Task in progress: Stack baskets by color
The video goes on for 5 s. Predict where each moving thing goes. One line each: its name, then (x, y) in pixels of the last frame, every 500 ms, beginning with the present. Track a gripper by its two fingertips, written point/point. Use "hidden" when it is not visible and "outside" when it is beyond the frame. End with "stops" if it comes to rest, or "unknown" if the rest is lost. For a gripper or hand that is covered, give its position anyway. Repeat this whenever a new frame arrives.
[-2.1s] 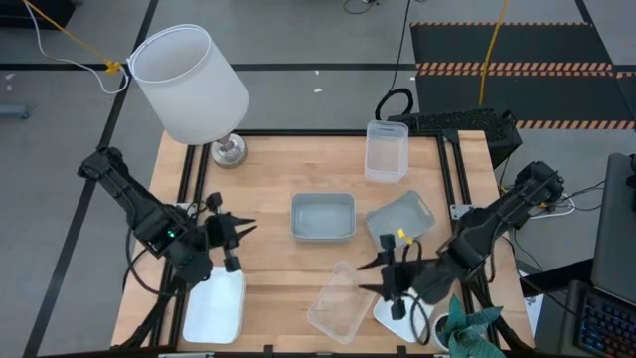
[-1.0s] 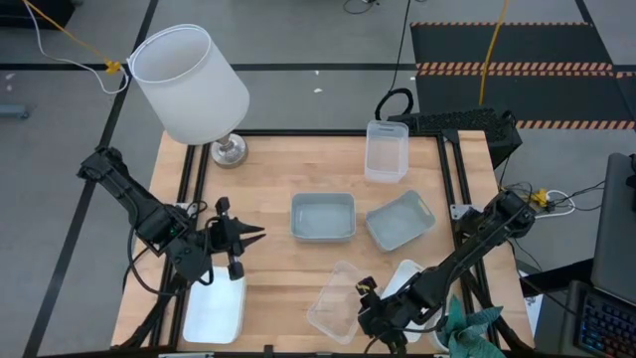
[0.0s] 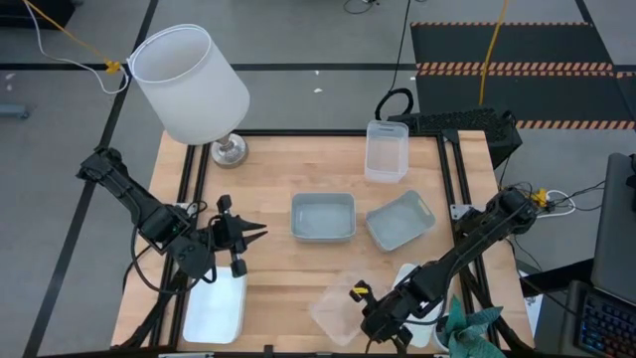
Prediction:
clear plastic basket: (344, 304) (349, 290) (354, 275) (358, 264) (358, 266) (358, 266) (353, 258) (344, 216) (339, 196) (341, 193) (345, 190)
robot's left gripper: (267, 227)/(269, 232) (294, 252)/(294, 264) (318, 268)/(312, 288) (331, 279)/(326, 291) (323, 279)/(321, 285) (326, 279)/(322, 284) (325, 270)/(324, 270) (327, 237)/(327, 237) (327, 229)/(327, 229) stops
robot's right gripper: (362, 327)/(362, 327) (368, 303)/(368, 302) (372, 283)/(372, 283) (374, 287)/(374, 287) (373, 288)/(373, 288) (374, 292)/(374, 292) (366, 280)/(364, 272) (358, 278)/(358, 261) (352, 236)/(352, 226) (357, 237)/(356, 229) (360, 223)/(359, 217)

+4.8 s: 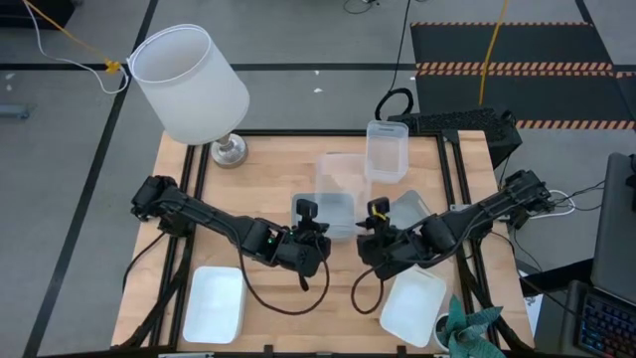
clear plastic basket: (343, 192) (348, 187) (355, 167) (366, 139) (383, 120) (386, 126) (389, 134) (389, 137) (389, 139) (389, 141) (388, 146)
robot's left gripper: (328, 226)/(328, 226) (334, 225)/(334, 225) (329, 202)/(332, 219) (296, 188)/(300, 198) (310, 192)/(313, 201) (310, 195)/(312, 205) stops
robot's right gripper: (360, 231)/(359, 221) (360, 218)/(360, 217) (366, 203)/(366, 203) (386, 170)/(386, 169) (396, 152)/(396, 152) (399, 155)/(399, 155) (399, 158)/(399, 158) (402, 158)/(402, 157) (403, 158)/(402, 157) (402, 163)/(402, 162) (402, 164)/(402, 161)

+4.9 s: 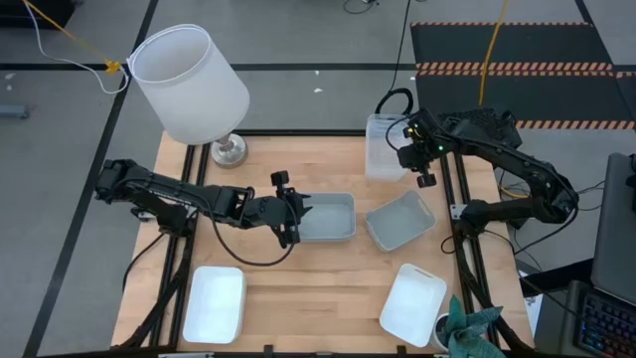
gray plastic basket: (399, 221) (399, 221) (399, 221) (399, 221) (399, 221) (399, 221) (400, 222) (403, 232) (399, 237) (382, 236) (361, 244)
robot's left gripper: (310, 197)/(312, 206) (310, 197)/(312, 206) (311, 197)/(312, 206) (311, 197)/(312, 206) (311, 199)/(313, 208) (311, 200)/(313, 210) (311, 200)/(313, 210) (311, 200)/(313, 210) (316, 199)/(318, 208) (317, 210)/(319, 222) (322, 214)/(325, 233)
robot's right gripper: (402, 164)/(402, 161) (402, 165)/(401, 160) (388, 173)/(389, 162) (381, 214)/(383, 204) (385, 250)/(386, 234) (383, 254)/(385, 240) (385, 251)/(386, 250) (394, 258)/(394, 258) (408, 271)/(408, 271) (400, 268)/(400, 268) (388, 279)/(388, 279)

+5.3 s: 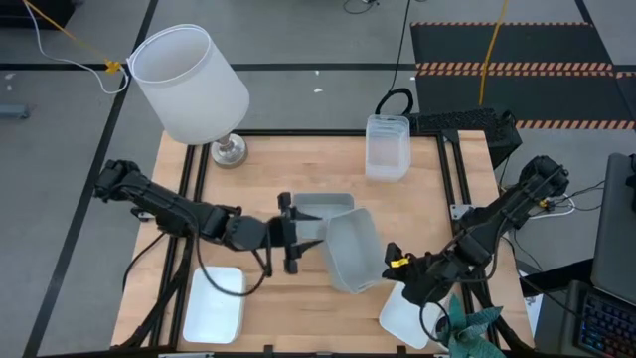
gray plastic basket: (353, 250) (350, 250) (351, 252) (352, 253) (352, 255) (346, 248) (333, 229) (326, 216) (325, 209) stops
robot's left gripper: (323, 220)/(324, 240) (314, 254)/(312, 275) (330, 270)/(322, 286) (333, 254)/(323, 267) (323, 260)/(322, 261) (320, 258)/(320, 258) (314, 249)/(314, 249) (313, 235)/(313, 236) (320, 231)/(320, 231) stops
robot's right gripper: (383, 276)/(383, 276) (381, 273)/(381, 273) (381, 275)/(381, 275) (382, 277)/(382, 277) (382, 277)/(381, 277) (375, 278)/(372, 274) (368, 287)/(361, 268) (385, 262)/(382, 238) (391, 254)/(391, 231) stops

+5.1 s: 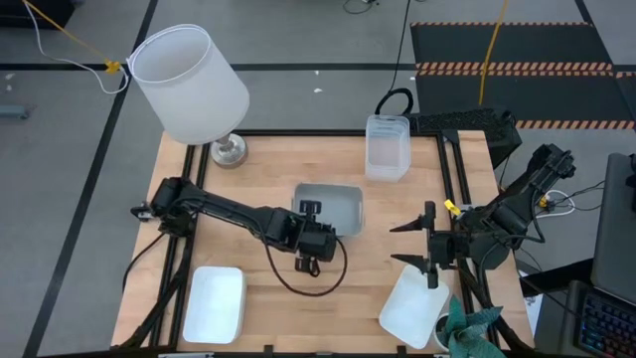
white plastic basket: (413, 304) (413, 304) (413, 304) (413, 304) (413, 304) (413, 304) (413, 304) (413, 304) (412, 303) (406, 297) (400, 292)
robot's left gripper: (320, 232)/(320, 232) (322, 232)/(322, 233) (318, 234)/(318, 234) (316, 234)/(316, 234) (312, 231)/(312, 244) (309, 240)/(309, 254) (315, 243)/(316, 257) (324, 248)/(325, 262) (328, 249)/(329, 264) (328, 250)/(329, 264) (331, 257)/(331, 272)
robot's right gripper: (392, 255)/(391, 232) (392, 255)/(391, 232) (392, 255)/(391, 232) (392, 255)/(391, 232) (384, 267)/(382, 244) (382, 315)/(378, 293) (400, 353)/(397, 330) (392, 341)/(392, 320) (386, 329)/(387, 318) (389, 321)/(389, 321) (398, 329)/(398, 329)

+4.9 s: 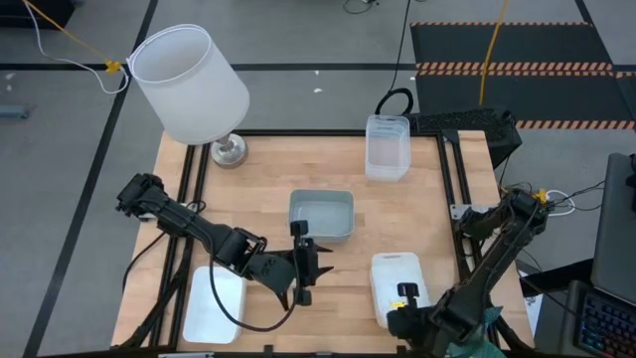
white plastic basket: (400, 291) (399, 296) (389, 305) (374, 309) (360, 300) (343, 294) (327, 290) (310, 285) (247, 295) (218, 300) (213, 303)
robot's left gripper: (332, 252)/(333, 267) (332, 291)/(330, 307) (339, 296)/(334, 318) (337, 302)/(329, 318) (328, 304)/(316, 314) (316, 311)/(315, 312) (304, 318)/(304, 319) (285, 321)/(285, 321) (233, 334)/(233, 334) (206, 338)/(206, 338) (206, 345)/(206, 345)
robot's right gripper: (393, 326)/(393, 326) (418, 339)/(418, 339) (419, 339)/(419, 339) (412, 334)/(412, 334) (398, 315)/(398, 315) (392, 309)/(391, 309) (382, 318)/(368, 310) (381, 309)/(363, 287) (369, 293)/(361, 270) stops

